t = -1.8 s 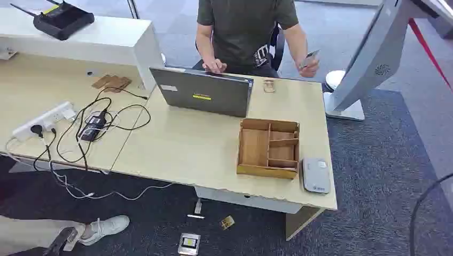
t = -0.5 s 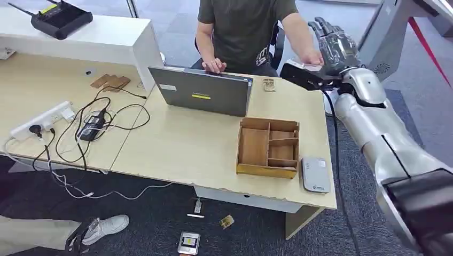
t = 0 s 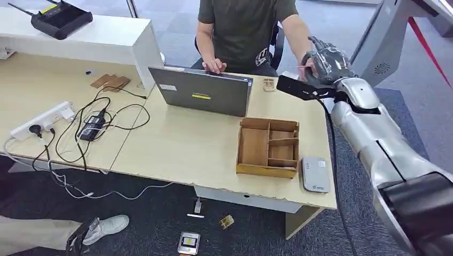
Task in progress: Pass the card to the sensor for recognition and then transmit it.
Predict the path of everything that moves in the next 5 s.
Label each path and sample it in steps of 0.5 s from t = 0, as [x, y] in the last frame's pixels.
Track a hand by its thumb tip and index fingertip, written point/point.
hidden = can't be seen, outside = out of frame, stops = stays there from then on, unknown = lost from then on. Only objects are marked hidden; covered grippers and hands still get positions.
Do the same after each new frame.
white ID card: [306, 67] [306, 80] [333, 93] [349, 112] [347, 134] [345, 143] [345, 143] [346, 143] [331, 156] [322, 166] [335, 81]
right robot hand: [304, 74]/[302, 63] [309, 83]/[308, 76] [334, 98]/[332, 89] [347, 117]/[346, 109] [344, 138]/[342, 131] [342, 146]/[341, 140] [343, 147]/[342, 140] [344, 147]/[342, 140] [333, 165]/[331, 158] [324, 176]/[322, 167] [333, 90]/[329, 80]
left robot hand: [91, 228]/[98, 218] [91, 228]/[98, 217] [82, 233]/[88, 223] [76, 237]/[82, 228] [75, 239]/[80, 230] [75, 240]/[80, 230] [75, 239]/[80, 230] [75, 239]/[79, 229] [74, 246]/[78, 238] [73, 254]/[76, 247] [79, 255]/[82, 248]
human hand on the right: [302, 72]/[310, 74] [303, 76]/[310, 81] [288, 85]/[295, 92] [277, 88]/[283, 97] [272, 85]/[277, 95] [271, 86]/[276, 95] [271, 86]/[276, 95] [272, 85]/[277, 95] [272, 85]/[276, 95] [271, 84]/[276, 95] [275, 74]/[279, 85]

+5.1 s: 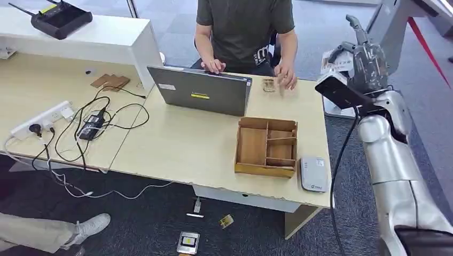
white ID card: [337, 62] [296, 24] [266, 52] [265, 65] [275, 84] [282, 85] stops
right robot hand: [335, 71]/[331, 61] [295, 29]/[293, 20] [270, 57]/[268, 50] [267, 61]/[267, 53] [268, 48]/[276, 32] [293, 53]/[298, 17] [304, 101]/[311, 61] [314, 149]/[324, 105] [303, 172]/[308, 129] [289, 179]/[290, 137] [276, 181]/[276, 141]
left robot hand: [80, 255]/[84, 248] [93, 242]/[104, 231] [96, 228]/[118, 217] [102, 225]/[122, 215] [101, 229]/[120, 218] [99, 243]/[112, 231] outside outside outside outside outside
human hand on the right: [276, 71]/[280, 83] [267, 34]/[277, 33] [254, 47]/[261, 54] [257, 59]/[265, 65] [273, 74]/[279, 80] [276, 77]/[280, 83] [278, 83]/[282, 88] [280, 88]/[285, 92] stops

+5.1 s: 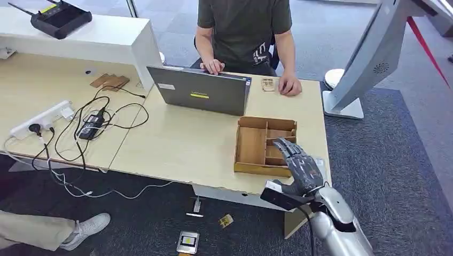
right robot hand: [274, 182]/[274, 142] [270, 178]/[269, 140] [270, 177]/[268, 138] [269, 176]/[264, 140] [268, 178]/[267, 141] [274, 175]/[272, 138] [274, 175]/[270, 139] [271, 176]/[266, 141] [272, 177]/[266, 142] [277, 177]/[273, 141] [282, 177]/[280, 140]
left robot hand: outside outside outside outside [64, 250]/[69, 241] [74, 253]/[82, 245] outside outside outside outside [83, 255]/[90, 250]
human hand on the left: [224, 66]/[219, 71] [219, 64]/[216, 69] [217, 58]/[216, 67] stops

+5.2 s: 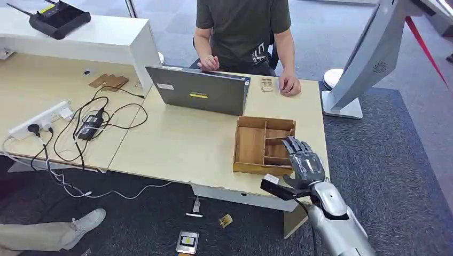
right robot hand: [285, 177]/[283, 140] [282, 177]/[281, 140] [280, 176]/[279, 139] [281, 172]/[279, 147] [282, 168]/[278, 157] [282, 166]/[279, 159] [284, 152]/[284, 132] [290, 159]/[293, 117] [292, 167]/[296, 126] [289, 175]/[292, 133] [282, 178]/[283, 135]

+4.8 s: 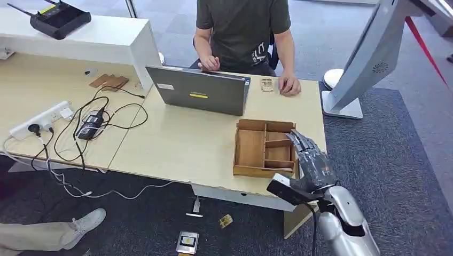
gold card: [279, 168] [279, 168] [279, 168] [279, 168] [279, 168] [279, 168] [276, 167] [277, 162] [277, 150] [276, 132] [264, 114]
right robot hand: [286, 178]/[287, 134] [275, 177]/[278, 136] [269, 178]/[272, 139] [266, 179]/[268, 141] [265, 179]/[266, 142] [267, 179]/[266, 143] [270, 170]/[268, 159] [273, 167]/[270, 159] [281, 155]/[276, 147] [285, 137]/[281, 127] [269, 117]/[264, 109]
human hand on the right: [280, 88]/[285, 93] [280, 88]/[285, 93] [280, 88]/[285, 93] [280, 88]/[285, 93] [280, 88]/[285, 93] [280, 88]/[285, 93] [280, 88]/[285, 93] [280, 88]/[285, 93] [280, 88]/[284, 93] [277, 85]/[281, 91] [263, 69]/[265, 80]

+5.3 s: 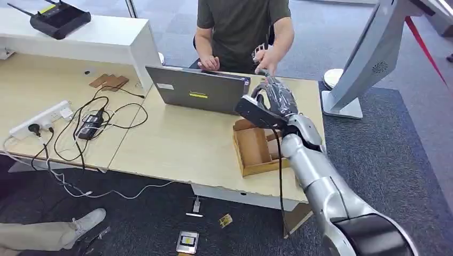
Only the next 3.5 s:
gold card: [258, 103] [250, 112] [250, 111] [258, 82] [272, 63] [292, 75] [286, 83] [282, 83]
right robot hand: [259, 105]/[253, 98] [251, 114]/[246, 107] [251, 114]/[246, 107] [255, 104]/[258, 85] [277, 90]/[291, 59] [366, 126]/[383, 91] [435, 206]/[444, 172] outside
left robot hand: [93, 239]/[109, 228] [96, 239]/[113, 227] [96, 239]/[113, 226] [97, 239]/[114, 227] [96, 239]/[113, 228] [72, 244]/[84, 232] [53, 250]/[59, 239] [71, 252]/[79, 244]
human hand on the right: [255, 59]/[256, 73] [249, 79]/[247, 99] [246, 86]/[247, 104] [259, 69]/[258, 82] [273, 59]/[274, 67] [285, 71]/[292, 75] [282, 78]/[288, 84] [278, 77]/[285, 85]

